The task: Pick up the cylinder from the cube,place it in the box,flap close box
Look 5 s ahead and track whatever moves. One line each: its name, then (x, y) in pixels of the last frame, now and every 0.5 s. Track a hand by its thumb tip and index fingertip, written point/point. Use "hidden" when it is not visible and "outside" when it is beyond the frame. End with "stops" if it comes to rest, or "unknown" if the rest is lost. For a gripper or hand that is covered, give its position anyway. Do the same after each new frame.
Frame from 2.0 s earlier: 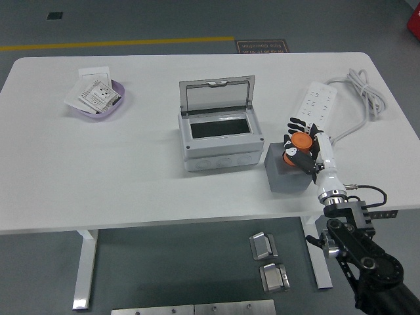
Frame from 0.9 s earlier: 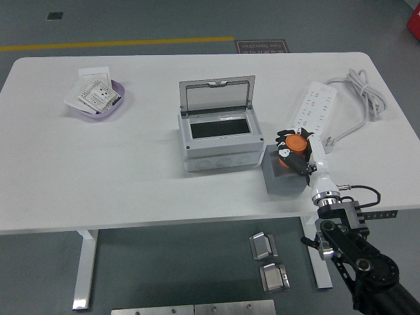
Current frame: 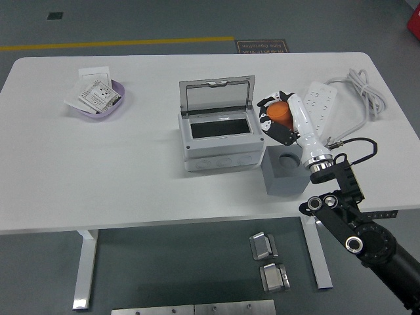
orange cylinder: (283, 118) (226, 115) (210, 113) (213, 116) (219, 119) (224, 118) (223, 120) (217, 127) (214, 132) (216, 132) (221, 131)
white and black robot hand: (263, 117)/(258, 105) (209, 119)/(203, 108) (194, 120)/(186, 108) (197, 122)/(190, 111) (201, 125)/(196, 116) (207, 125)/(200, 113) (205, 127)/(199, 109) (196, 132)/(196, 108) (195, 126)/(200, 98) (197, 97)/(204, 67) (196, 78)/(204, 48)

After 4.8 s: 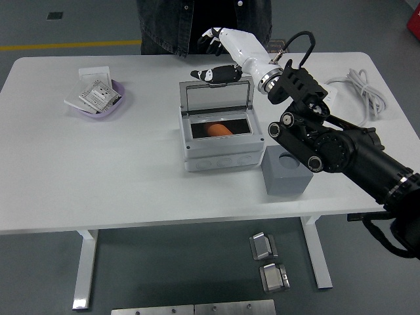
orange cylinder: (219, 131) (223, 130) (225, 129) (225, 129) hidden hidden (228, 127) stops
transparent hinged box lid: (217, 94) (217, 94) (217, 96) (218, 102) (218, 109) (220, 119) (221, 125) stops
white and black robot hand: (192, 73)/(199, 42) (204, 85)/(212, 57) (202, 98)/(209, 72) (195, 113)/(199, 85) (196, 125)/(200, 94) (205, 128)/(208, 98) (232, 113)/(240, 83) (303, 92)/(316, 67) (389, 91)/(398, 79) (367, 82)/(376, 70) (314, 75)/(323, 60)
human hand: outside (203, 68)/(213, 79) (206, 76)/(213, 85) (205, 84)/(212, 94) (204, 87)/(212, 101) (205, 90)/(212, 104) outside outside outside outside outside

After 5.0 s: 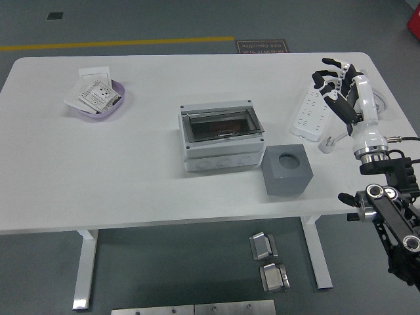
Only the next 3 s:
white and black robot hand: (314, 75)/(323, 60) (303, 79)/(312, 62) (324, 78)/(333, 63) (345, 78)/(353, 67) (350, 81)/(357, 72) (352, 78)/(357, 70) (362, 73)/(367, 64)

